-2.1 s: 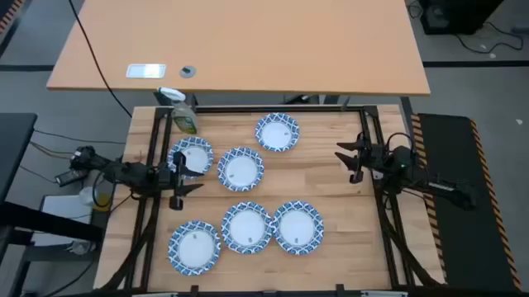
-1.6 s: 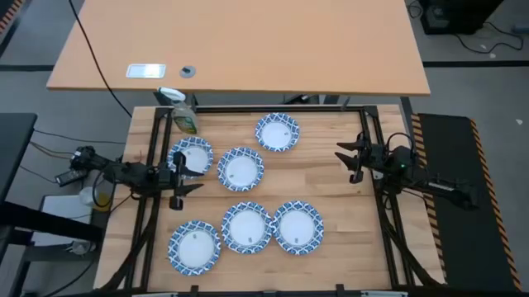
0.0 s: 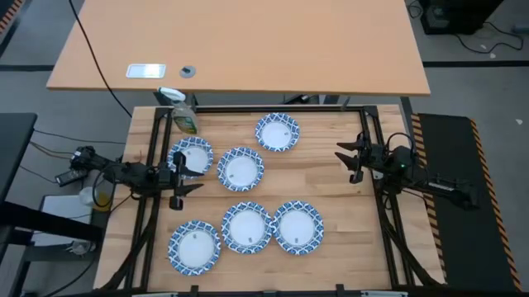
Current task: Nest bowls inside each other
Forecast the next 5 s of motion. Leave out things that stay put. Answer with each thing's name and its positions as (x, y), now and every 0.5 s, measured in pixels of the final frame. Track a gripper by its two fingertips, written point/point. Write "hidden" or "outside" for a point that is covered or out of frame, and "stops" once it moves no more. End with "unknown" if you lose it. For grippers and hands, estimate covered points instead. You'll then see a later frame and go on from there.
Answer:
robot's left gripper: (204, 175)/(203, 185) (204, 175)/(204, 185) (204, 175)/(203, 185) (203, 174)/(201, 182) (200, 164)/(200, 171) (199, 160)/(198, 167) (199, 160)/(200, 168) (197, 146)/(200, 153) (198, 145)/(201, 152) (208, 150)/(212, 158) (210, 157)/(212, 165)
robot's right gripper: (335, 152)/(337, 144) (335, 152)/(337, 144) (335, 152)/(337, 144) (335, 152)/(337, 144) (335, 152)/(337, 144) (337, 151)/(339, 142) (347, 142)/(347, 135) (331, 134)/(333, 129) (319, 131)/(321, 126) (305, 139)/(307, 134) (293, 144)/(295, 138)

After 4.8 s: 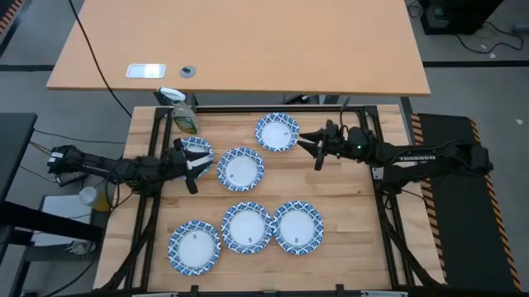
robot's left gripper: (209, 154)/(212, 162) (211, 156)/(214, 165) (217, 158)/(219, 167) (218, 172)/(219, 182) (220, 187)/(221, 196) (221, 179)/(223, 188) (221, 180)/(223, 189) (221, 181)/(222, 190) (220, 186)/(221, 195) stops
robot's right gripper: (297, 141)/(299, 135) (289, 146)/(291, 140) (287, 150)/(289, 143) (287, 159)/(288, 151) (297, 183)/(297, 176) (294, 195)/(295, 182) (278, 170)/(278, 157) (282, 153)/(284, 141) (283, 150)/(285, 139) (283, 149)/(284, 143) (283, 147)/(283, 145)

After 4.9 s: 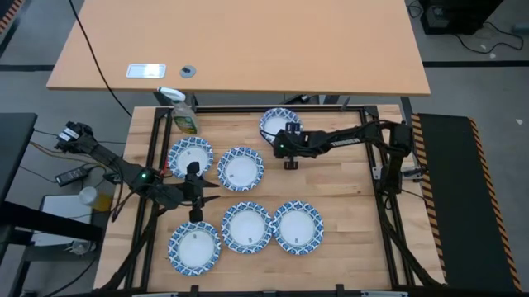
blue patterned paper bowl: (280, 127) (276, 130) (266, 136) (241, 163) (244, 164) stops
robot's left gripper: (220, 186)/(220, 196) (220, 186)/(220, 195) (219, 183)/(221, 192) (216, 177)/(217, 187) (215, 180)/(217, 189) (209, 174)/(213, 181) (202, 164)/(210, 175) (197, 166)/(203, 177) (196, 169)/(200, 176) (198, 171)/(200, 175) (203, 165)/(204, 167)
robot's right gripper: (284, 147)/(284, 144) (283, 146)/(283, 144) (273, 151)/(272, 149) (251, 181)/(250, 178) (256, 181)/(253, 172) (261, 181)/(261, 167) (281, 169)/(284, 157) (280, 176)/(282, 164) stops

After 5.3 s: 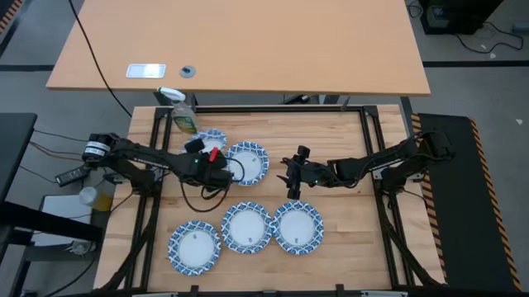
blue patterned paper bowl: (205, 148) (236, 150) (243, 161) stops
blue patterned paper bowl: (194, 247) (194, 247) (194, 247) (194, 247) (194, 247) (194, 247) (194, 247) (194, 246) (194, 244) (197, 231) (219, 202)
robot's left gripper: (210, 157)/(211, 159) (241, 160)/(241, 162) (244, 176)/(244, 183) (232, 189)/(231, 203) (206, 201)/(205, 214) (201, 210)/(199, 222) (200, 216)/(198, 228) (198, 218)/(197, 225) (195, 219)/(195, 220) (195, 207)/(194, 209) (215, 179)/(215, 181)
robot's right gripper: (277, 175)/(280, 163) (286, 170)/(290, 158) (289, 174)/(293, 162) (292, 204)/(292, 191) (298, 211)/(298, 199) (301, 213)/(300, 202) (300, 210)/(300, 202) (300, 208)/(300, 201) (296, 196)/(297, 188) (295, 195)/(296, 186) (298, 192)/(299, 183)

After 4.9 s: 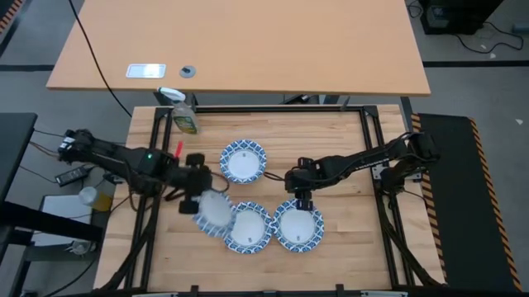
blue patterned paper bowl: (214, 212) (238, 164) stops
blue patterned paper bowl: (298, 225) (298, 225) (298, 225) (298, 225) (298, 225) (299, 224) (297, 213) (294, 201) (279, 187) (262, 173) (244, 159)
robot's left gripper: (209, 186)/(209, 188) (228, 145)/(228, 147) (229, 145)/(230, 146) (234, 138)/(236, 151) (231, 149)/(234, 161) (222, 169)/(224, 181) (215, 176)/(217, 188) (211, 178)/(212, 190) stops
robot's right gripper: (296, 193)/(296, 184) (302, 184)/(304, 175) (299, 184)/(300, 175) (296, 192)/(296, 183) (297, 206)/(297, 190) (300, 208)/(301, 197) (299, 197)/(299, 193) (288, 179)/(289, 178) (280, 174)/(280, 174) (251, 149)/(251, 149) (247, 143)/(248, 142)

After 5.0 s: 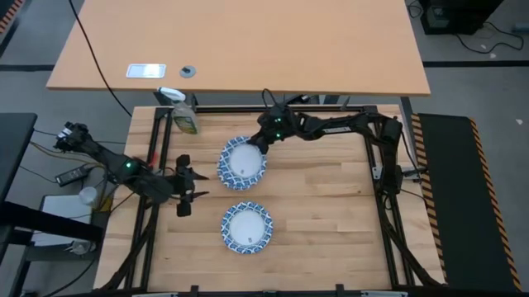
blue patterned paper bowl: (241, 167) (240, 168) (240, 169) (238, 173) (238, 176) stops
blue patterned paper bowl: (244, 159) (244, 160) (244, 160) (241, 165) (239, 171) (239, 172) (239, 173) stops
robot's left gripper: (209, 179)/(209, 191) (212, 175)/(214, 187) (213, 173)/(215, 185) (220, 173)/(222, 185) (223, 175)/(225, 187) (222, 181)/(223, 193) (221, 180)/(222, 191) (218, 177)/(220, 188) (218, 177)/(220, 187) (220, 180)/(222, 192) (212, 225)/(211, 237)
robot's right gripper: (247, 143)/(248, 142) (249, 145)/(253, 141) (248, 148)/(252, 144) (247, 154)/(251, 151) (253, 157)/(259, 156) (258, 148)/(263, 146) (260, 152)/(264, 146) (256, 158)/(260, 151) (257, 163)/(261, 156) (259, 168)/(261, 159) (275, 214)/(275, 204)

